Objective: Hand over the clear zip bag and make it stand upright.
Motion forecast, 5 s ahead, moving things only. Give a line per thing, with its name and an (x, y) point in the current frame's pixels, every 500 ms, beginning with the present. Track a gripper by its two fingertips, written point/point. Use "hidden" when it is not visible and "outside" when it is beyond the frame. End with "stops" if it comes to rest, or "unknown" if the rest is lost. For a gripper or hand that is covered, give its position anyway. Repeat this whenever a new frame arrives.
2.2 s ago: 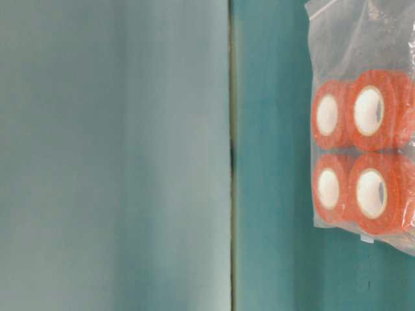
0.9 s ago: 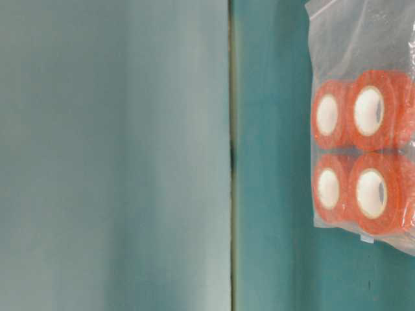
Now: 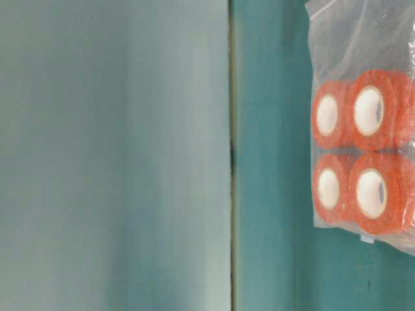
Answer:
clear zip bag with orange tape rolls: (368, 121) (368, 121) (368, 121) (368, 121) (367, 121) (360, 123) (304, 132) (255, 136) (234, 128) (224, 129) (239, 127)
left gripper: outside (320, 11)/(344, 0) (329, 33)/(355, 0) (349, 30)/(364, 4) (358, 28)/(360, 23) (310, 65)/(311, 63) (236, 96)/(238, 94) (174, 120)/(175, 117) (152, 125)/(152, 123) (142, 128)/(143, 128) (157, 122)/(157, 123)

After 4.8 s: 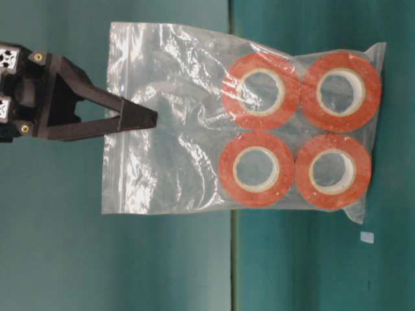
clear zip bag with orange tape rolls: (239, 126) (239, 129) (235, 135) (230, 143) (234, 143) (235, 143) (235, 144) (236, 142) (238, 140) (240, 139) (241, 142)
left gripper: (156, 119)/(156, 121) (158, 126)/(157, 128) (155, 133)/(154, 135) (155, 138)/(154, 140) (165, 139)/(164, 140) (167, 140)/(166, 142) (168, 141)/(167, 143) (170, 139)/(169, 141) (173, 135)/(173, 137) (179, 131)/(178, 132) (180, 137)/(179, 139)
right gripper: outside outside outside outside outside (255, 279)/(236, 269) (308, 220)/(284, 219) (340, 174)/(311, 182) (337, 160)/(311, 171) (321, 153)/(307, 163) (322, 155)/(309, 164)

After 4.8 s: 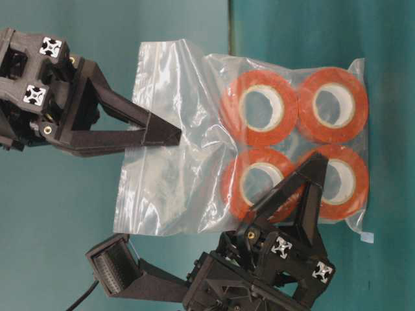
left gripper: (180, 137)/(180, 139) (178, 138)/(177, 140) (158, 140)/(158, 148) (122, 112)/(133, 122) (104, 65)/(111, 82) (88, 22)/(97, 44) (89, 14)/(97, 39) (91, 12)/(99, 37) (92, 11)/(100, 36) (94, 9)/(102, 35) (90, 12)/(100, 36)

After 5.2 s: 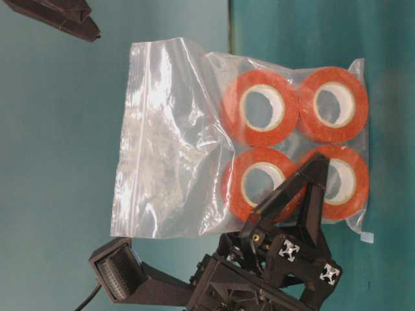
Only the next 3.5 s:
left gripper: (89, 12)/(99, 36) (93, 10)/(102, 34) (92, 2)/(102, 28) (94, 0)/(104, 26) (93, 5)/(103, 29) (93, 10)/(104, 32) (101, 9)/(109, 28) (101, 0)/(110, 16)

